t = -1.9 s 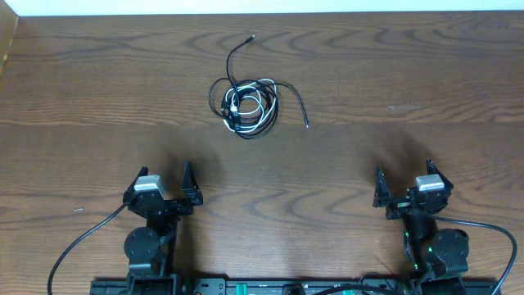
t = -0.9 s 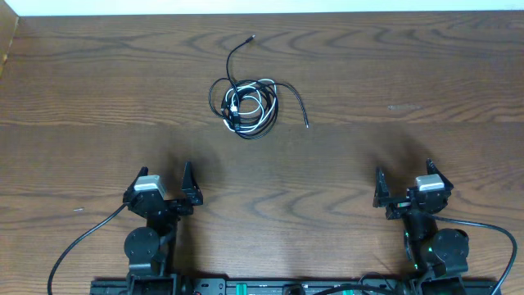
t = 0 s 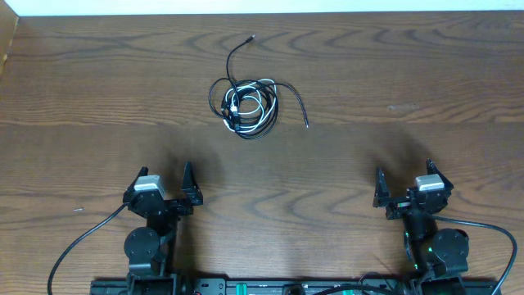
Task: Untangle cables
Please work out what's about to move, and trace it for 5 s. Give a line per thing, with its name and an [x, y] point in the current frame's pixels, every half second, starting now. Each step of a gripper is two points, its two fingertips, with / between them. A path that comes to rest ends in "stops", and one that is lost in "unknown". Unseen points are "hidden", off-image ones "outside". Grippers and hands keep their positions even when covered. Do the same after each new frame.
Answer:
robot's left gripper: [148, 170]/[189, 165] [148, 170]/[189, 165] [148, 170]/[189, 165] [148, 170]/[189, 165] [150, 171]/[190, 166] [149, 165]/[190, 159] [145, 153]/[187, 146] [143, 152]/[186, 146] [135, 136]/[181, 130] [141, 110]/[187, 106] [159, 85]/[200, 80]
robot's right gripper: [379, 168]/[425, 161] [379, 168]/[425, 161] [379, 168]/[425, 161] [379, 168]/[425, 161] [379, 168]/[425, 161] [379, 167]/[425, 160] [383, 164]/[432, 156] [385, 152]/[435, 142] [362, 121]/[408, 102] [340, 88]/[377, 63] [317, 72]/[344, 53]

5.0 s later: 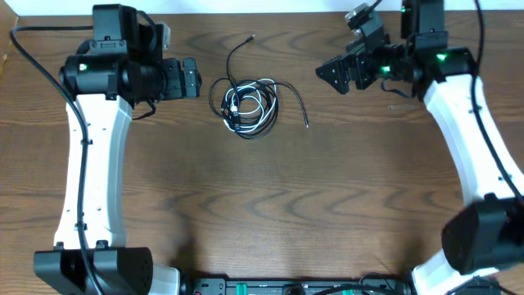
white cable: [249, 106] [249, 106] [250, 106] [253, 106] [299, 105] [302, 115] [304, 122] [304, 124] [306, 125] [313, 120] [315, 111]
black cable: [251, 100] [251, 100] [251, 100] [255, 97] [302, 94] [307, 99] [311, 103] [312, 105] [317, 104] [322, 102] [325, 101]
robot's left gripper: [159, 85]/[200, 80] [165, 90]/[206, 84] [166, 90]/[206, 84] [167, 90]/[205, 84] [169, 88]/[206, 80] [189, 83]/[227, 78] [230, 75]/[264, 76] [271, 82]/[296, 88] [297, 83]/[319, 94] [315, 77]/[332, 88] [287, 61]/[291, 62]
robot's right gripper: [317, 72]/[344, 53] [295, 75]/[314, 69] [263, 105]/[274, 106] [266, 106]/[266, 106] [321, 46]/[321, 46] [314, 31]/[314, 31] [326, 29]/[326, 29] [328, 38]/[328, 38] [328, 40]/[328, 40] [332, 42]/[332, 42] [344, 47]/[344, 47]

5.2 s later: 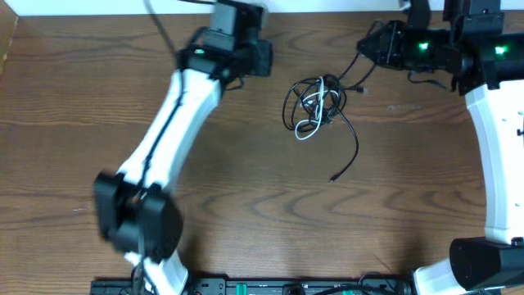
white cable: [315, 107] [316, 101] [317, 96] [317, 94] [317, 94] [301, 95] [258, 94] [232, 75] [236, 67] [254, 72] [256, 80]
black cable: [326, 101] [325, 99] [324, 98] [323, 98] [323, 97] [312, 100] [273, 122] [249, 125] [249, 120] [254, 122] [254, 122]
robot's left gripper: [264, 53]/[266, 53] [249, 64]/[251, 64] [247, 73]/[249, 73] [285, 86]/[305, 91] [306, 98]/[325, 105] [290, 88]/[291, 88] [225, 45]/[227, 46] outside outside outside [272, 30]/[274, 30]
robot's right gripper: [362, 46]/[362, 46] [383, 56]/[383, 56] [373, 77]/[373, 77] [374, 82]/[374, 82] [374, 82]/[374, 82] [373, 80]/[374, 80] [374, 79]/[376, 80] [358, 75]/[383, 77] [311, 69]/[329, 68] [301, 63]/[321, 56] [289, 58]/[299, 38]

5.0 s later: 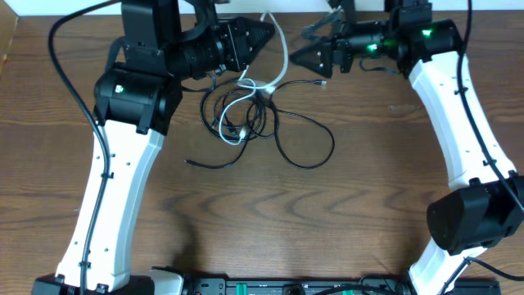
white cable: [256, 80] [287, 100] [291, 71] [385, 42] [510, 75] [504, 81] [504, 88] stops
robot's left gripper: [272, 30]/[274, 30] [286, 46]/[287, 46] [278, 49]/[290, 50] [265, 48]/[285, 47] [261, 47]/[282, 46] [254, 50]/[276, 48] [255, 51]/[277, 50] [245, 58]/[269, 57] [223, 73]/[249, 72] [213, 85]/[237, 87] [215, 102]/[234, 106]
robot's right gripper: [289, 58]/[299, 38] [280, 56]/[285, 40] [303, 19]/[303, 19] outside outside [515, 47]/outside [504, 66]/outside [515, 67]/outside [415, 55]/[450, 68] [364, 60]/[400, 65] [365, 64]/[400, 68]

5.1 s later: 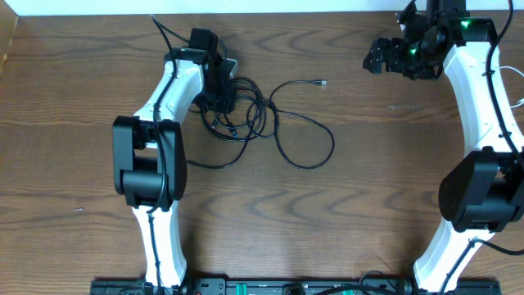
black cable: [254, 122] [255, 115] [250, 98] [254, 94] [233, 75] [211, 82] [203, 96] [200, 107] [205, 104] [202, 103] [215, 100]
robot's left gripper: [220, 105]/[232, 108] [235, 74]/[236, 74] outside outside outside outside outside outside stops
robot's right gripper: [365, 64]/[400, 69] [361, 64]/[396, 68] [336, 57]/[365, 57] [311, 61]/[333, 58] [278, 75]/[300, 66] [252, 79]/[275, 64] [215, 100]/[232, 87] [257, 99]/[257, 99] [240, 98]/[252, 93] [211, 99]/[227, 89] [202, 104]/[209, 100]

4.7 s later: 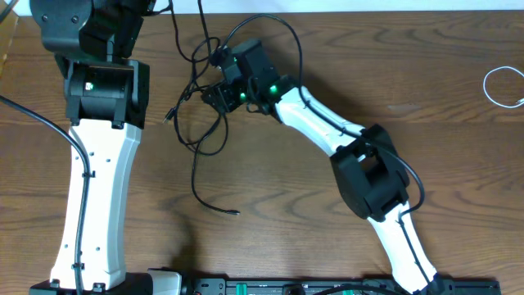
black cable: [201, 102] [225, 99] [249, 97] [273, 97] [295, 97] [303, 96] [311, 95] [315, 93] [317, 95] [316, 94] [303, 75]
robot's left gripper: outside outside outside outside [144, 28]/[146, 27] [152, 77]/[166, 73] [211, 75]/[230, 76] [291, 61]/[307, 71] [330, 57]/[346, 75] [327, 72]/[328, 73] [254, 30]/[256, 30]
robot's right gripper: [202, 97]/[218, 87] [214, 103]/[214, 103] [320, 83]/[320, 83] [365, 90]/[365, 90] [354, 90]/[354, 90] [361, 51]/[361, 51] [368, 24]/[368, 24] [366, 30]/[366, 30] [366, 34]/[366, 34] [368, 35]/[368, 35] [408, 43]/[408, 43]

